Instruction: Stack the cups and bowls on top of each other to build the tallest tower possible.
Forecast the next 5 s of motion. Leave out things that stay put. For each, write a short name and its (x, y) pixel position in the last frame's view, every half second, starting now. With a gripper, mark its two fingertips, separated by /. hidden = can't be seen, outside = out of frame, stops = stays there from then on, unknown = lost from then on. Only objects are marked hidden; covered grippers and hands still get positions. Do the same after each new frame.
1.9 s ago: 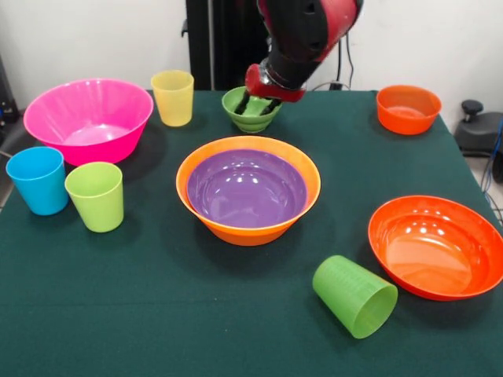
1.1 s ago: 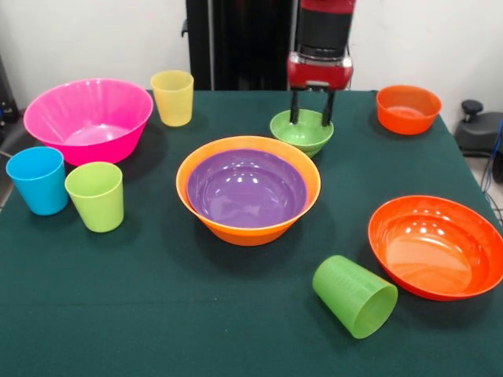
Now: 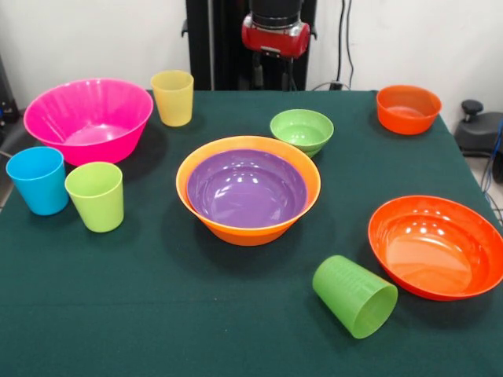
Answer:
small green bowl: (302, 134) (302, 134) (302, 134) (302, 134) (302, 134) (308, 134) (314, 119) (325, 104) (317, 105) (293, 113) (272, 118)
gripper: (283, 90)/(262, 85) (285, 88)/(264, 83) (283, 92)/(263, 86) (279, 110)/(258, 103) (325, 144)/(302, 139) (348, 135)/(326, 132) (342, 115)/(321, 111) (355, 119)/(335, 116) (349, 119)/(329, 116) (328, 109)/(310, 104) (283, 104)/(270, 95)

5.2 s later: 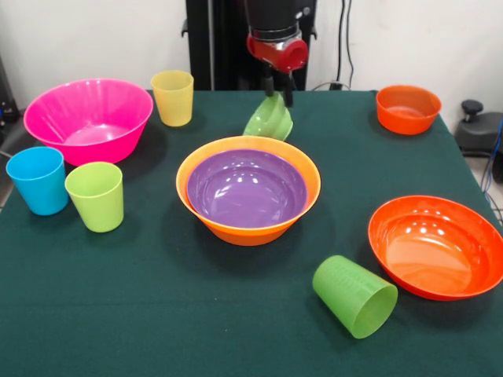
small green bowl: (269, 119) (271, 118) (268, 118) (258, 119) (252, 122) stops
gripper: (287, 105)/(273, 97) (310, 103)/(293, 96) (319, 101)/(301, 95) (312, 105)/(294, 99) (305, 113)/(283, 107) (293, 113)/(272, 108) (286, 93)/(265, 86) (279, 86)/(257, 79) (274, 100)/(251, 97) (299, 93)/(277, 93) (291, 86)/(270, 87)

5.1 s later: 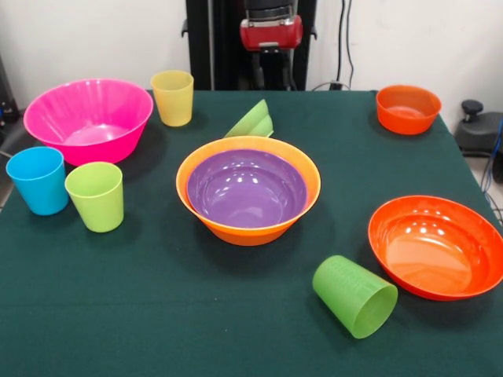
small green bowl: (250, 124) (250, 124) (250, 124) (250, 124) (250, 124) (250, 124) (251, 122) (253, 123) (248, 124) (230, 119) (230, 114)
gripper: (285, 85)/(264, 85) (262, 84)/(242, 83) (243, 95)/(225, 90) (260, 99)/(242, 93) (276, 101)/(257, 96) (283, 104)/(263, 100) (288, 110)/(267, 108) (276, 112)/(257, 109) (262, 113)/(244, 110) (250, 110)/(250, 110) (251, 110)/(251, 110)

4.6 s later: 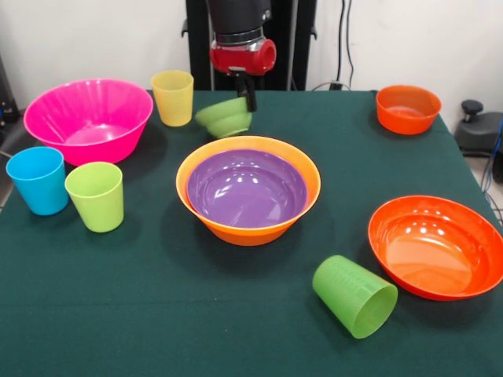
small green bowl: (225, 118) (231, 113) (252, 77) (265, 64) (266, 97) (264, 108) (265, 113) (263, 114) (254, 117) (243, 132) (245, 145)
gripper: (250, 110)/(250, 110) (253, 109)/(253, 109) (273, 73)/(273, 73) (294, 51)/(294, 51) (295, 89)/(295, 89) (290, 106)/(290, 106) (292, 109)/(292, 109) (294, 112)/(294, 112) (281, 114)/(281, 114) (268, 127)/(268, 127) (274, 139)/(274, 139)

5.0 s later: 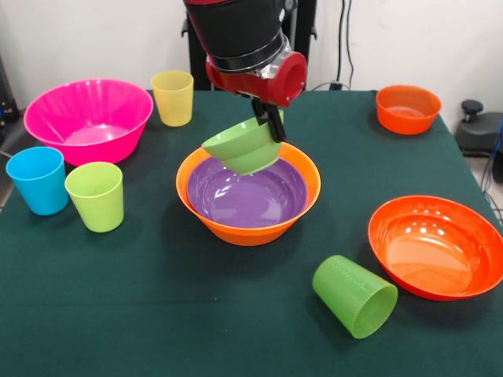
small green bowl: (245, 145) (252, 147) (248, 148) (243, 151) (240, 160) (251, 184) (266, 194) stops
gripper: (275, 140)/(275, 140) (282, 142)/(282, 142) (276, 143)/(276, 143) (264, 150)/(264, 150) (265, 151)/(265, 151) (278, 156)/(253, 146) (278, 156)/(254, 146) (278, 151)/(254, 142) (273, 49)/(247, 45) (263, 5)/(237, 3) (279, 38)/(250, 36)

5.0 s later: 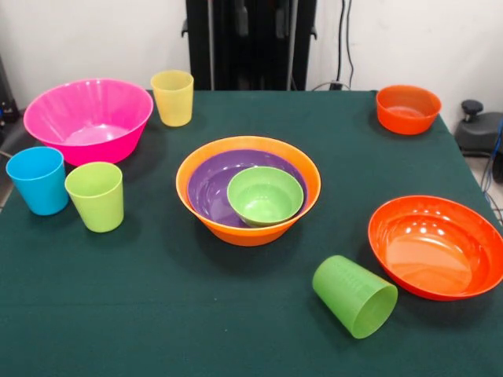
large pink bowl: (89, 122) (89, 122) (89, 122) (89, 122) (89, 122) (89, 122) (89, 122) (89, 122) (95, 114) (103, 107) (103, 110)
yellow cup: (173, 98) (173, 98) (173, 98) (173, 98) (173, 98) (173, 98) (173, 98) (173, 98) (180, 104) (189, 110) (189, 112)
gripper: (285, 47)/(256, 45) (310, 61)/(286, 61) (299, 42)/(274, 42) (263, 34)/(237, 33) (208, 43)/(185, 42) (167, 54)/(144, 52) (160, 64)/(137, 64) (161, 91)/(138, 92) (174, 115)/(151, 117) (179, 128)/(155, 129) (178, 129)/(155, 130)

